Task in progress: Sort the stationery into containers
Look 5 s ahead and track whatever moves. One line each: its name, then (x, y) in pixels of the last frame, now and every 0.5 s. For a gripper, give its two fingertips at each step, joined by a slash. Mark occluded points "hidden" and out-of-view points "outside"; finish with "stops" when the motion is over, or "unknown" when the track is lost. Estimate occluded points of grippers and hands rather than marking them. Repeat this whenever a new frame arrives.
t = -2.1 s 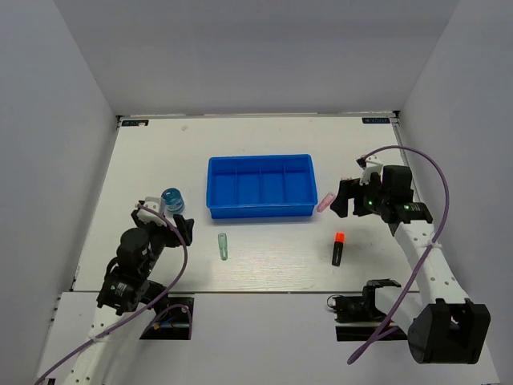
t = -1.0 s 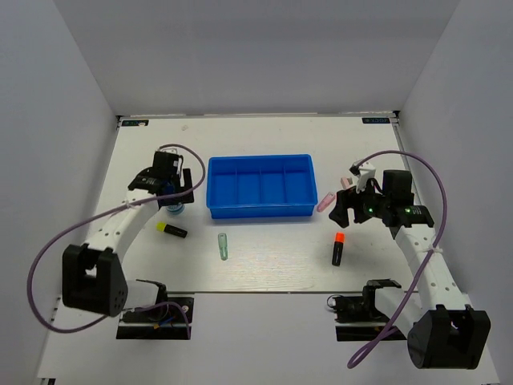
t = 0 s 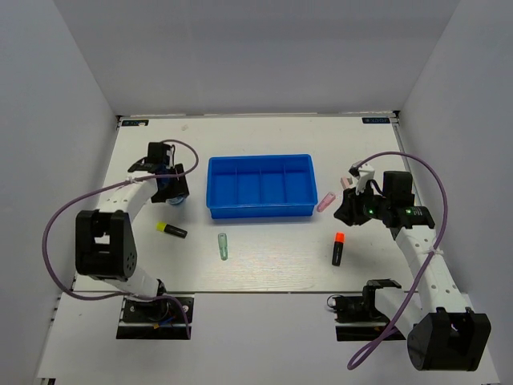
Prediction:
blue round jar: (173, 192) hidden hidden (223, 177) (224, 188) stops
pink mini stapler: (347, 185) (347, 185) (347, 185) (347, 185) (347, 185) (347, 185) (347, 185) (344, 178) (333, 157) (266, 178) (249, 184)
robot's left gripper: (167, 200)/(186, 196) (213, 162)/(232, 163) (215, 180)/(234, 182) (214, 179)/(233, 182) (225, 173)/(225, 173) (194, 228)/(217, 232) (188, 254)/(211, 257) (195, 253)/(216, 256) (206, 248)/(227, 252) (214, 245)/(235, 248) (214, 246)/(235, 248)
robot's right gripper: (335, 214)/(341, 210) (337, 213)/(339, 212) (335, 215)/(344, 210) (332, 217)/(348, 210) (343, 212)/(349, 210) (348, 194)/(369, 189) (343, 183)/(356, 180) (345, 185)/(353, 183) (330, 157)/(338, 154) (256, 182)/(261, 180) (243, 187)/(252, 183)

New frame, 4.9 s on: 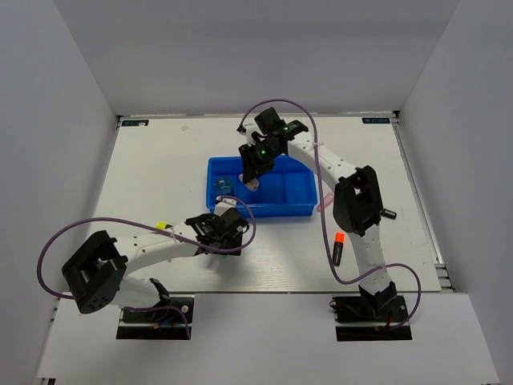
translucent green correction tape: hidden hidden (225, 245) hidden hidden (275, 187) (277, 190) stops
robot's left gripper: (214, 246)/(235, 248) (214, 247)/(234, 249) (222, 244)/(231, 244) (225, 244)/(231, 244) (262, 212)/(269, 214) (272, 182)/(279, 183) (268, 180)/(276, 181) (224, 217)/(241, 222) (194, 244)/(211, 246) (190, 248)/(207, 249) (185, 247)/(203, 247)
robot's right gripper: (244, 182)/(250, 179) (242, 188)/(255, 182) (272, 180)/(284, 174) (299, 182)/(316, 175) (342, 200)/(342, 200) (340, 205)/(352, 203) (332, 206)/(342, 194) (344, 189)/(341, 177) (335, 204)/(330, 191) (326, 203)/(321, 192) (336, 214)/(333, 210)

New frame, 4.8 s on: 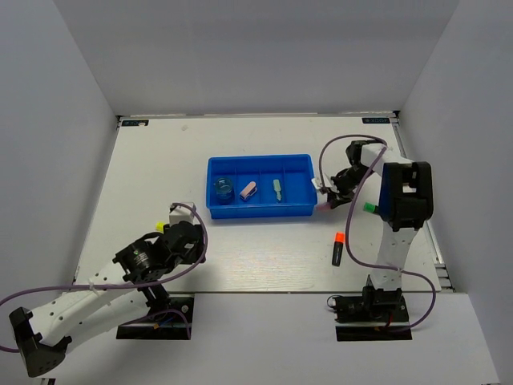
translucent pink correction tape: (326, 205) (316, 194) (306, 182) (284, 170) (272, 180) (269, 187) stops
yellow-capped black highlighter: (172, 229) (172, 229) (172, 229) (172, 229) (172, 229) (172, 229) (172, 227) hidden hidden (292, 177) (295, 184)
robot's left gripper: (187, 248)/(205, 249) (180, 242)/(197, 236) (181, 236)/(194, 222) (175, 234)/(187, 218) (171, 235)/(182, 220) (172, 237)/(181, 225) (176, 234)/(180, 228) (202, 177)/(209, 174) (284, 164)/(291, 163) (290, 184)/(296, 183) (293, 182)/(305, 180)
robot's right gripper: (332, 208)/(329, 203) (341, 212)/(339, 207) (313, 189)/(315, 183) (276, 168)/(281, 167) (265, 174)/(286, 171) (285, 172)/(292, 169) (302, 185)/(312, 179) (335, 207)/(336, 207) (353, 216)/(366, 215) (361, 222)/(380, 222) (373, 225)/(395, 225)

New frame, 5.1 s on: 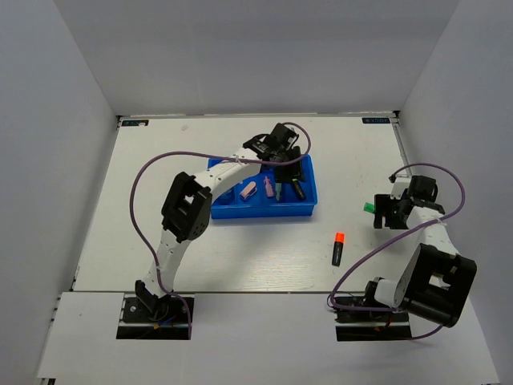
green-capped black highlighter: (379, 211) (379, 211) (379, 212) (380, 215) (373, 216) (328, 188) (303, 184) (291, 190) stops
robot's left gripper: (294, 183)/(305, 181) (285, 193)/(304, 196) (229, 227)/(248, 234) (217, 239)/(237, 244) (223, 246)/(243, 252) (234, 247)/(253, 254) (248, 246)/(263, 253) (290, 238)/(293, 240) (329, 244)/(348, 255) (333, 248)/(352, 258) (330, 247)/(338, 251)
robot's right gripper: (376, 224)/(398, 224) (388, 210)/(400, 193) (376, 225)/(377, 206) (373, 221)/(373, 207) (366, 224)/(366, 218) (325, 186)/(328, 182) (291, 160)/(296, 160) (302, 165)/(303, 165) (368, 184)/(368, 184) (380, 193)/(380, 193) (381, 198)/(381, 198)

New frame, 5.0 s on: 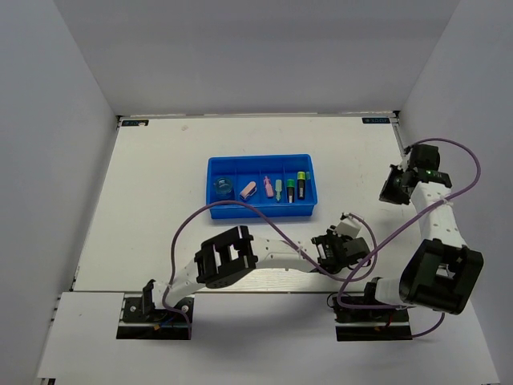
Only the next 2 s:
robot's left gripper: (330, 247)/(338, 250) (310, 248)/(317, 251) (298, 188)/(306, 190) (291, 177)/(298, 177) (285, 179)/(304, 180)
robot's right gripper: (381, 198)/(381, 198) (379, 200)/(379, 200) (373, 205)/(373, 205) (370, 213)/(370, 213) (364, 212)/(368, 213)

